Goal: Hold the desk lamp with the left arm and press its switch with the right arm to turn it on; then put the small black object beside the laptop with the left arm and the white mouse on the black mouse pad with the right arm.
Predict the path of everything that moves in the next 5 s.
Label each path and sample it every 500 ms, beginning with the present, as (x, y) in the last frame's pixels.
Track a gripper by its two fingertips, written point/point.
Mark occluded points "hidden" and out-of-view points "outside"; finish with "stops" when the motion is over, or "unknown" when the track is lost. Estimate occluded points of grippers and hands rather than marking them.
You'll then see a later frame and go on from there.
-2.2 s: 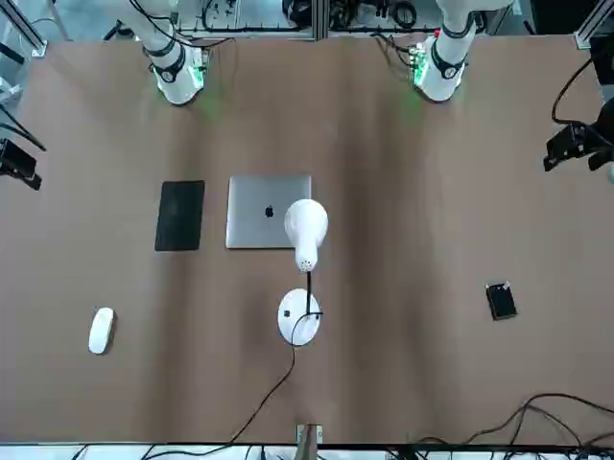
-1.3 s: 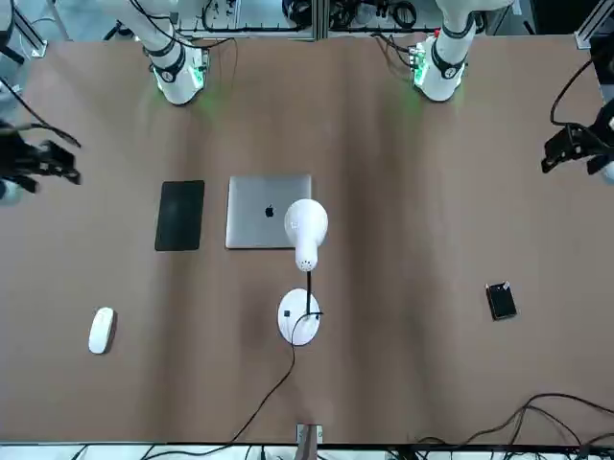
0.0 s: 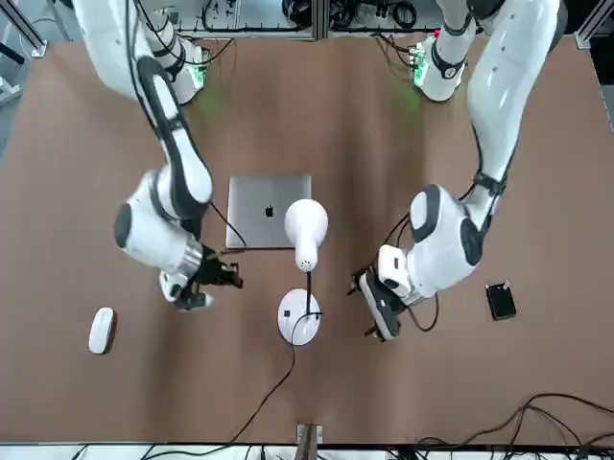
left gripper: (241, 287)/(242, 280) (271, 298)/(272, 291) (285, 304)/(286, 298) (287, 310)/(288, 305) stops
right gripper: (347, 293)/(366, 334) (327, 291)/(342, 331) (310, 291)/(323, 330) (304, 297)/(315, 333) (303, 305)/(314, 335) (304, 309)/(311, 332) (303, 310)/(309, 329) (302, 312)/(307, 327) stops

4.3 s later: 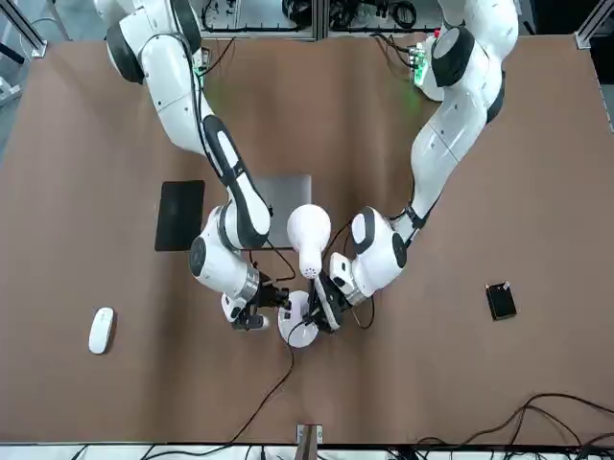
left gripper: (290, 310)/(291, 305) (290, 313)/(291, 307) (291, 315)/(291, 310) (291, 317)/(292, 311) (290, 317)/(291, 311) (289, 317)/(290, 312) (290, 316)/(291, 310) (255, 320)/(256, 313) (220, 324)/(221, 315) (185, 328)/(187, 317) (152, 332)/(154, 319)
right gripper: (303, 316)/(306, 324) (303, 316)/(306, 324) (303, 316)/(306, 324) (303, 316)/(306, 324) (303, 316)/(306, 324) (303, 316)/(306, 324) (303, 316)/(306, 324) (302, 312)/(309, 330) (302, 309)/(312, 336) (310, 304)/(324, 338) (353, 295)/(371, 329)

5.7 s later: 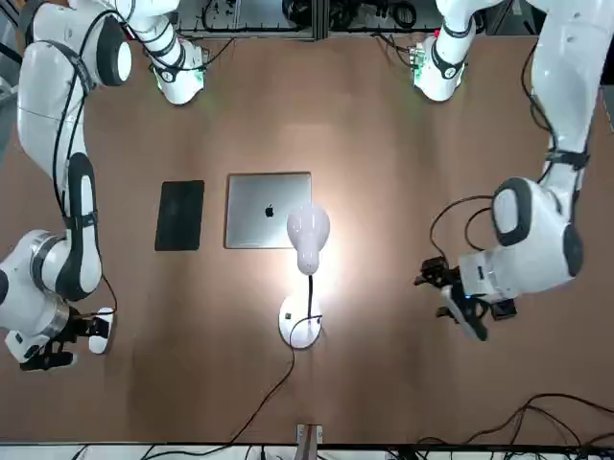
white computer mouse: (102, 331) (102, 331) (102, 331) (104, 331) (123, 312) (147, 256) (162, 231) (172, 221) stops
small black rectangular device: (501, 301) (501, 301) (501, 301) (501, 301) (501, 301) (501, 301) (501, 301) (501, 301) (501, 301) (494, 297) (463, 278)
left gripper: (106, 337)/(108, 323) (110, 333)/(112, 319) (114, 330)/(116, 316) (115, 332)/(117, 318) (133, 312)/(133, 300) (156, 253)/(156, 241) (172, 226)/(172, 215) (181, 217)/(181, 205) (183, 219)/(183, 206) (174, 224)/(173, 208) (131, 221)/(132, 207)
right gripper: (414, 283)/(437, 315) (465, 274)/(474, 292) (495, 274)/(497, 284) (489, 285)/(497, 296) (487, 288)/(498, 306) (487, 288)/(497, 310) (487, 288)/(493, 311) (488, 289)/(492, 312) (488, 289)/(494, 313) (482, 286)/(487, 309) (450, 267)/(454, 288)

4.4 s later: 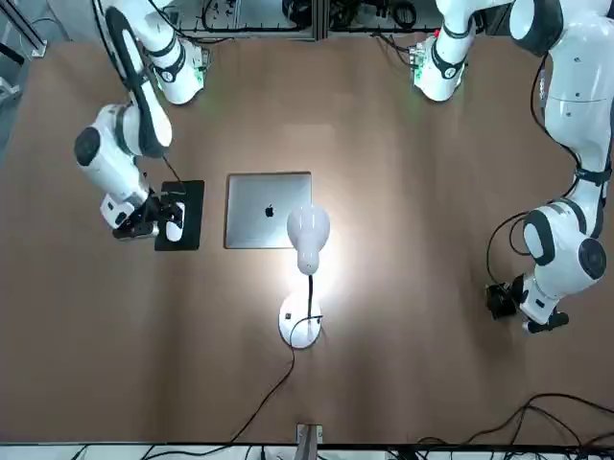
small black rectangular device: (501, 301) (469, 281) (437, 262) (404, 241) (370, 216) (355, 207) (356, 213) stops
left gripper: (182, 224)/(181, 208) (140, 222)/(141, 207) (97, 219)/(100, 207) (62, 214)/(66, 204) (57, 205)/(62, 195) (55, 205)/(59, 194) (53, 204)/(57, 193) (52, 206)/(56, 195) (56, 219)/(60, 209) stops
right gripper: (488, 289)/(493, 313) (456, 271)/(461, 293) (425, 252)/(429, 272) (392, 231)/(396, 249) (358, 207)/(362, 224) (341, 196)/(345, 215) (341, 201)/(345, 219) (340, 203)/(345, 221) (347, 205)/(353, 225) (384, 217)/(388, 238) (441, 220)/(443, 238)

